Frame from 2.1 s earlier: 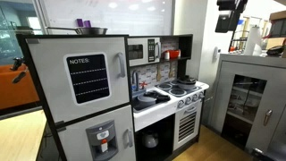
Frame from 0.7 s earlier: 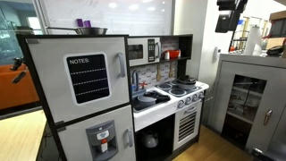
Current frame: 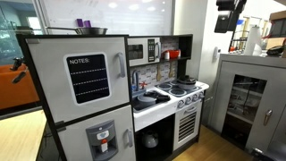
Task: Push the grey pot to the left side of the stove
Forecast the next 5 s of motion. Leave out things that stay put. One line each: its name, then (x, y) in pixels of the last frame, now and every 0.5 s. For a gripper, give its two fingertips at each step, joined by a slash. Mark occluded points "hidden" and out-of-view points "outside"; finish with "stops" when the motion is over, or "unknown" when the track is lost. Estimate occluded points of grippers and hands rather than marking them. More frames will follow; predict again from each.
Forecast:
gripper: (228, 31)/(219, 33) (201, 41)/(189, 45) (193, 44)/(181, 46) (192, 43)/(181, 46) (192, 43)/(181, 46) (192, 45)/(181, 48) (193, 48)/(184, 51) (193, 48)/(184, 50) (201, 52)/(191, 53) (206, 54)/(196, 56) (206, 54)/(196, 55)

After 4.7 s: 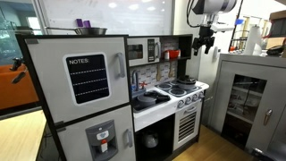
gripper: (206, 54)/(196, 55) (206, 54)/(196, 55) (204, 55)/(195, 57) (204, 59)/(194, 61) (206, 62)/(197, 64) (206, 66)/(198, 68) (202, 69)/(199, 70) (199, 73)/(199, 73) (197, 76)/(197, 76) (197, 80)/(197, 80) (196, 81)/(196, 81)

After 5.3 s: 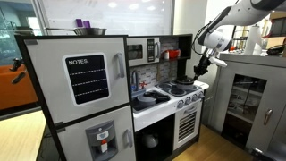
gripper: (195, 79)/(195, 79) (195, 80)/(195, 80) (194, 80)/(194, 80) (194, 74)/(194, 74) (191, 73)/(191, 73) (188, 77)/(188, 77) (189, 79)/(189, 79) (188, 79)/(188, 79) (189, 73)/(189, 73) (191, 71)/(191, 71) (191, 75)/(191, 75)

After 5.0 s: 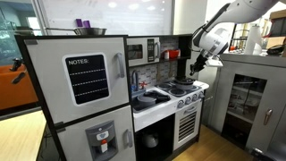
grey pot with black lid: (184, 84) (184, 84) (184, 84) (182, 85) (181, 86) (179, 86) (177, 86) (175, 87) stops
gripper: (191, 75)/(191, 75) (191, 79)/(191, 79) (189, 80)/(188, 80) (186, 81)/(186, 81) (185, 80)/(185, 80) (184, 81)/(184, 81) (183, 83)/(183, 83) (182, 84)/(182, 84) (182, 85)/(182, 85) (186, 84)/(186, 84) (192, 78)/(191, 78)

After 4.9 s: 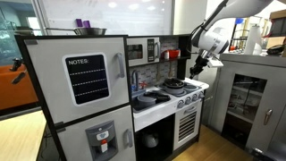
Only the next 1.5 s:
gripper: (191, 79)/(191, 79) (198, 72)/(198, 72) (214, 66)/(214, 66) (226, 61)/(226, 61)

